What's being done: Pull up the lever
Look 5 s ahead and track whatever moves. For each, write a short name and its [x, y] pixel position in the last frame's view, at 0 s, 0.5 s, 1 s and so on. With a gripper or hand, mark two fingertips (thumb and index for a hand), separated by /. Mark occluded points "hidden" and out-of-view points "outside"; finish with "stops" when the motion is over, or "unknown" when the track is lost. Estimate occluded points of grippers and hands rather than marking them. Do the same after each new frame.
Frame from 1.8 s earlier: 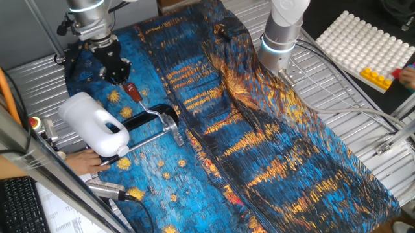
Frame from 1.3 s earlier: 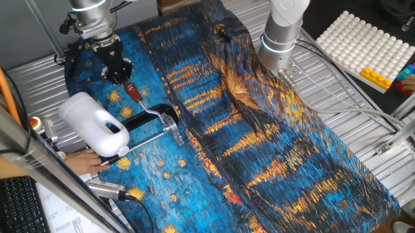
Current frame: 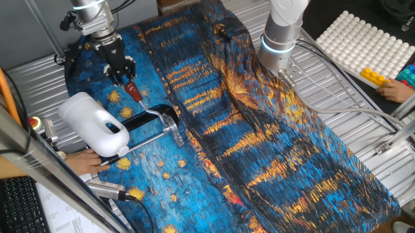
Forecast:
yellow toy brick: [375, 78] [375, 78] [375, 78] [376, 77] [377, 76] [381, 74] [387, 74] [393, 79] [398, 83] [401, 91] [394, 89]
hand on the right: [377, 91]/[380, 84] [381, 92]/[382, 83] [382, 91]/[379, 84] [385, 91]/[382, 80] [386, 90]/[385, 78] [389, 87]/[390, 77] [393, 85]/[394, 75] outside outside outside [396, 96]/[398, 89]
gripper: [132, 89]/[128, 92] [132, 88]/[128, 91] [134, 87]/[129, 89] [135, 86]/[130, 89] [136, 88]/[131, 90] [137, 90]/[132, 93] [137, 89]/[131, 92] [135, 81]/[132, 83] [132, 84]/[132, 84] stops

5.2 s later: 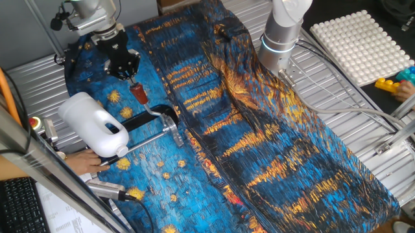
white studded baseplate: [362, 47] [362, 47] [362, 47] [362, 47] [362, 47] [363, 47] [364, 46] [366, 46] [367, 44] [368, 41] [370, 39]
hand on the right: [396, 96]/[398, 89] [407, 95]/[408, 85] outside outside outside outside outside [409, 71]/[397, 63] [402, 80]/[391, 70] [395, 88]/[385, 77] [390, 95]/[381, 83]

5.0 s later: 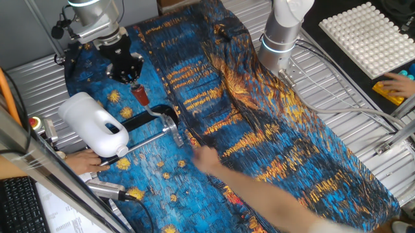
metal lever with red-brown handle: [145, 102] [146, 103] [147, 105] [148, 106] [150, 109] [152, 111] [155, 114] [156, 116] stops
middle hand: [192, 159]/[194, 150] [178, 144]/[182, 138] stops
gripper: [135, 86]/[135, 86] [139, 86]/[139, 86] [138, 89]/[138, 89] [143, 91]/[138, 93] [145, 94]/[140, 97] [147, 99]/[141, 102] [150, 105]/[144, 107] [150, 110]/[146, 112] stops

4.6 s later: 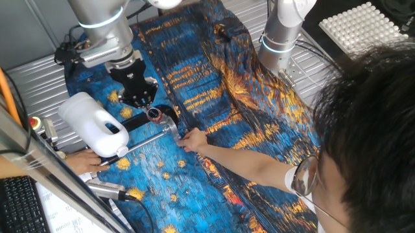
metal lever with red-brown handle: [156, 116] [157, 118] [158, 120] [159, 121] [159, 121] [159, 121] [159, 121] [159, 121] [160, 122] [161, 125] [164, 129]
gripper: [148, 111]/[148, 111] [148, 111]/[148, 111] [148, 115]/[148, 115] [148, 119]/[148, 119] [148, 117]/[148, 117] [148, 117]/[148, 117] [148, 117]/[148, 117] [150, 116]/[150, 116] [152, 118]/[152, 118] [158, 117]/[155, 119] [161, 121]/[155, 124]

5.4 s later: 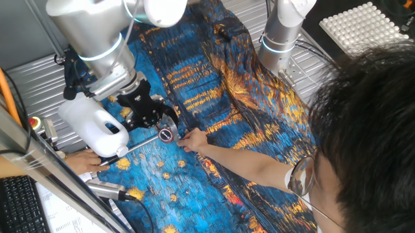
metal lever with red-brown handle: [166, 134] [167, 137] [167, 137] [167, 137] [167, 137] [168, 140] [169, 143] [169, 144] [169, 143] stops
hand on the left: [97, 153]/[110, 167] [97, 153]/[110, 167] [97, 153]/[110, 167] [97, 153]/[110, 167] [97, 153]/[110, 167] [97, 153]/[110, 167] [97, 153]/[110, 167] [97, 153]/[110, 167] [90, 156]/[102, 169] [82, 161]/[93, 171] [75, 164]/[85, 172]
gripper: [158, 128]/[158, 128] [157, 132]/[157, 132] [156, 133]/[156, 133] [158, 132]/[155, 134] [160, 131]/[155, 135] [162, 133]/[162, 133] [163, 137]/[163, 137] [163, 139]/[163, 139] [162, 132]/[162, 132] [165, 125]/[160, 129] [166, 122]/[160, 125]

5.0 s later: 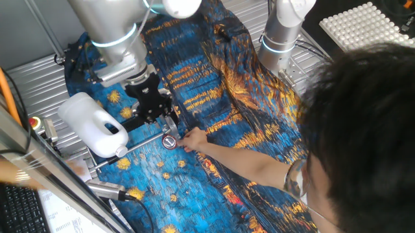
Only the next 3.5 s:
gripper: [166, 122]/[160, 126] [164, 121]/[162, 122] [161, 116]/[161, 116] [160, 110]/[160, 110] [158, 111]/[158, 111] [154, 105]/[154, 105] [140, 93]/[140, 93] [149, 89]/[149, 89]

